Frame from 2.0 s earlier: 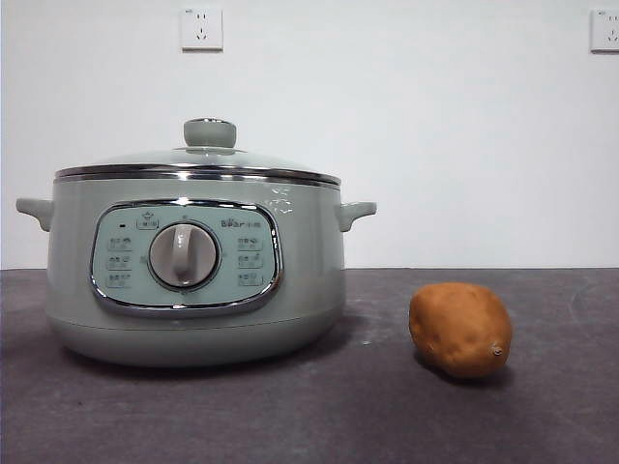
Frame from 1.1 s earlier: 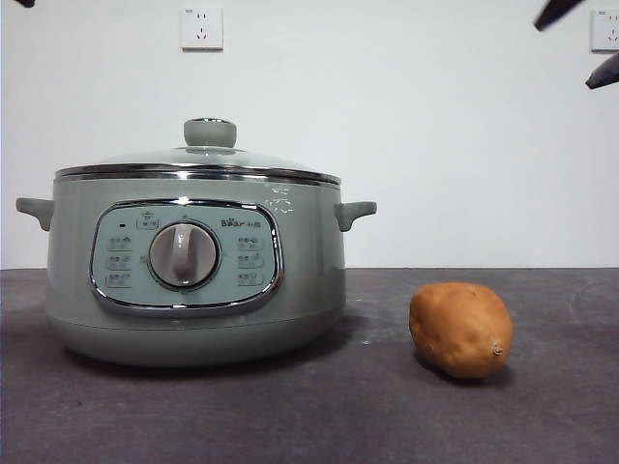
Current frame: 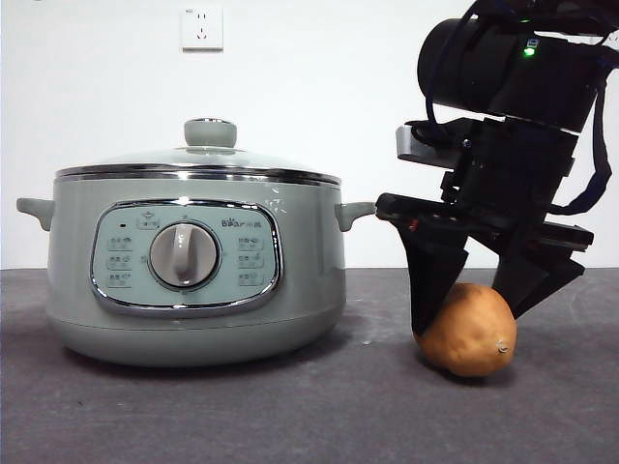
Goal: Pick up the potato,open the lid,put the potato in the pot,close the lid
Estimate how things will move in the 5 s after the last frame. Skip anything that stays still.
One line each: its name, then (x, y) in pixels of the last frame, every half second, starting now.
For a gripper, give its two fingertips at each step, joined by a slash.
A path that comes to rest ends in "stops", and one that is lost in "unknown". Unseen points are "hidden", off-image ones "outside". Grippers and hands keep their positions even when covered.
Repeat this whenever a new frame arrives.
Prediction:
orange-brown potato: (465, 330) (524, 218) (577, 109) (583, 101) (572, 91) (439, 88) (246, 131) hidden hidden hidden hidden
glass pot lid with knob: (198, 160) (198, 160) (198, 160) (198, 160) (189, 139) hidden hidden hidden hidden hidden (134, 80)
left gripper: outside (63, 54)/(110, 10) (191, 97)/(242, 76) (187, 142)/(245, 142) (178, 117)/(233, 113) outside outside outside outside outside (121, 48)/(183, 51)
right gripper: (418, 334)/(504, 322) (469, 225)/(565, 212) (527, 112)/(617, 106) (534, 103)/(617, 97) (517, 92)/(617, 87) (392, 82)/(484, 97) (209, 135)/(277, 143) (174, 247)/(237, 259) (168, 249)/(246, 263) (215, 154)/(283, 161) outside

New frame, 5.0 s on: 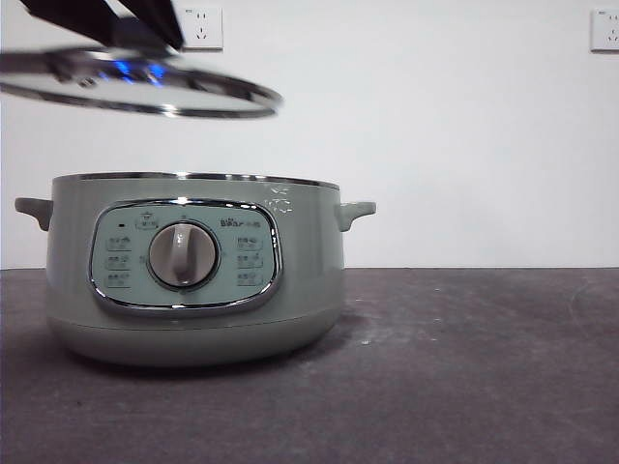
glass pot lid with knob: (132, 76) (187, 149) (197, 159) stops
left gripper: (118, 44)/(181, 47) (177, 128)/(235, 128) (187, 142)/(243, 142) (187, 140)/(244, 139) (184, 113)/(243, 100) outside (105, 35)/(112, 25) (98, 50)/(105, 40) outside outside outside

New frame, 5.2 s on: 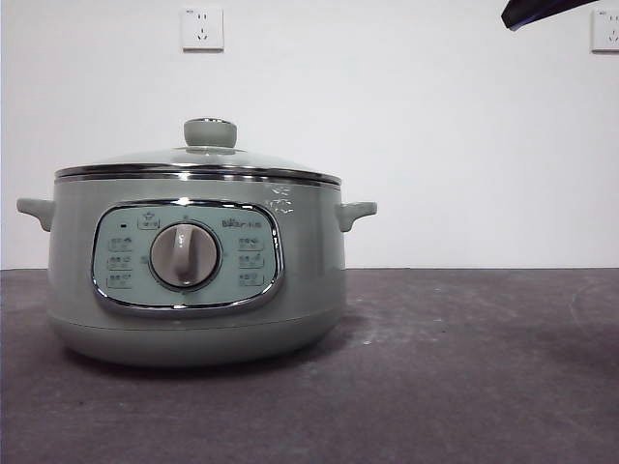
right gripper: (503, 17)/(511, 29) (578, 22)/(584, 34) outside outside outside outside outside outside outside outside outside

